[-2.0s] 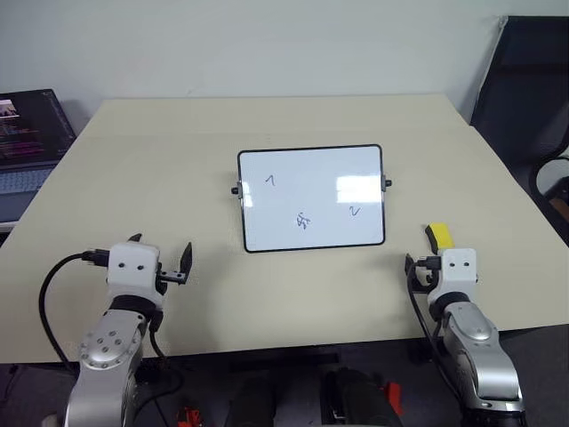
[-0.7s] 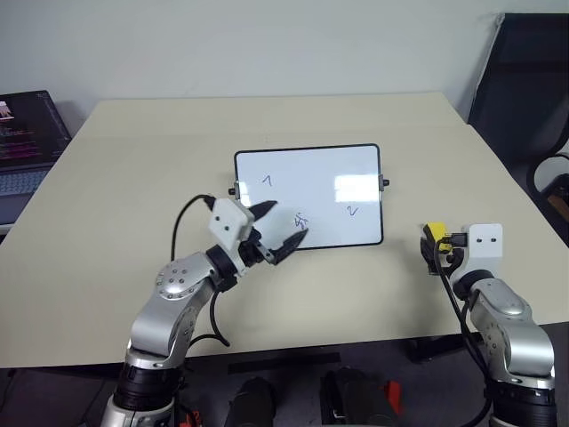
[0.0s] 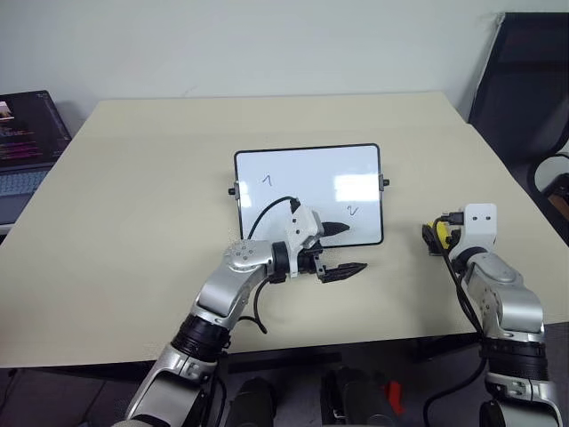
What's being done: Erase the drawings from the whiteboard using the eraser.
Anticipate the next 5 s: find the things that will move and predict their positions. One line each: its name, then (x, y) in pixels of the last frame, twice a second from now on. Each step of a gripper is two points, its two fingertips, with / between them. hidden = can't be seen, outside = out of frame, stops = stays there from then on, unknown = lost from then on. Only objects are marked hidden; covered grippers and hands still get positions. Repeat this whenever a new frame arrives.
yellow and black eraser: (437, 238) (437, 238) (437, 238) (440, 236) (442, 234) (413, 210) (373, 190) (363, 198) (353, 206) (367, 218) (367, 201)
left gripper: (350, 228)/(367, 264) (347, 228)/(365, 264) (344, 226)/(362, 262) (343, 224)/(361, 260) (342, 222)/(361, 257) (324, 218)/(346, 250) (309, 220)/(333, 248) (303, 215)/(328, 242) (300, 213)/(324, 238) (300, 215)/(327, 241) (302, 215)/(328, 242)
right gripper: (424, 225)/(470, 228) (426, 228)/(469, 232) (420, 229)/(465, 235) (425, 229)/(457, 232) (429, 229)/(450, 230) (399, 206)/(422, 204) (358, 189)/(381, 182) (350, 198)/(371, 191) (342, 208)/(362, 199) (358, 222)/(375, 211) (356, 204)/(376, 195)

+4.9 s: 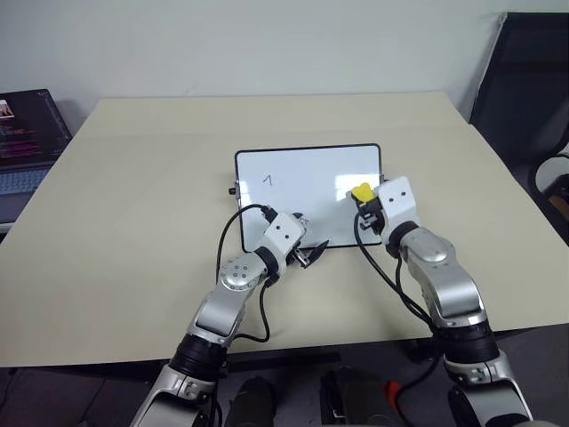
yellow and black eraser: (365, 197) (371, 221) (356, 205) (339, 188) (325, 189) (305, 205) (306, 217) (314, 223) (304, 218) (319, 227) (332, 228)
left gripper: (303, 213)/(329, 240) (295, 222)/(322, 248) (268, 222)/(299, 240) (262, 226)/(295, 242) (262, 227)/(295, 243) (260, 230)/(292, 246) (257, 230)/(289, 246) (257, 228)/(290, 244) (258, 225)/(291, 242) stops
right gripper: (355, 198)/(375, 190) (361, 224)/(380, 214) (345, 207)/(366, 198) (326, 191)/(348, 181) (313, 193)/(332, 180) (295, 210)/(310, 195) (298, 223)/(312, 207) (306, 229)/(321, 213) (296, 225)/(310, 209) (314, 235)/(326, 217) (325, 235)/(339, 218)

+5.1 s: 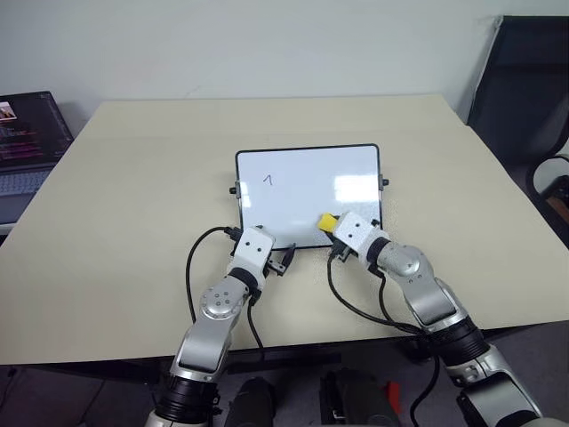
yellow and black eraser: (333, 226) (344, 208) (345, 203) (305, 189) (275, 181) (274, 182) (274, 183) (273, 185) (275, 189) (276, 192) (268, 180)
left gripper: (262, 226)/(295, 243) (248, 212)/(285, 222) (221, 208)/(260, 216) (227, 209)/(264, 219) stops
right gripper: (325, 233)/(340, 216) (333, 212)/(350, 197) (333, 206)/(351, 192) (296, 195)/(312, 180) (269, 189)/(282, 173) (268, 189)/(281, 173) (268, 190)/(281, 174) (268, 192)/(281, 176) (270, 196)/(282, 180) (271, 199)/(284, 183) (262, 187)/(275, 171)

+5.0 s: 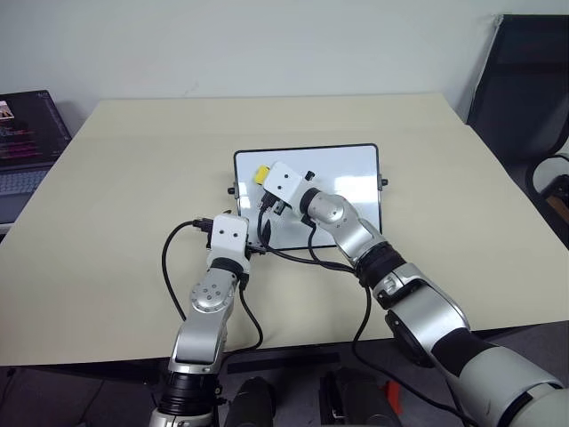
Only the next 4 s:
yellow and black eraser: (268, 180) (303, 192) (330, 190) (344, 192) (422, 197) (438, 219) (431, 230) (429, 231) (427, 233)
left gripper: (231, 210)/(269, 220) (231, 211)/(269, 221) (261, 212)/(297, 226) (265, 212)/(300, 229) (316, 225)/(341, 257) (317, 232)/(335, 266) (319, 235)/(336, 270) stops
right gripper: (262, 187)/(275, 171) (296, 198)/(310, 182) (319, 195)/(336, 181) (333, 197)/(351, 183) (410, 199)/(432, 189) (426, 220)/(447, 212) (418, 227)/(441, 222) (413, 229)/(445, 222) (409, 231)/(450, 222)

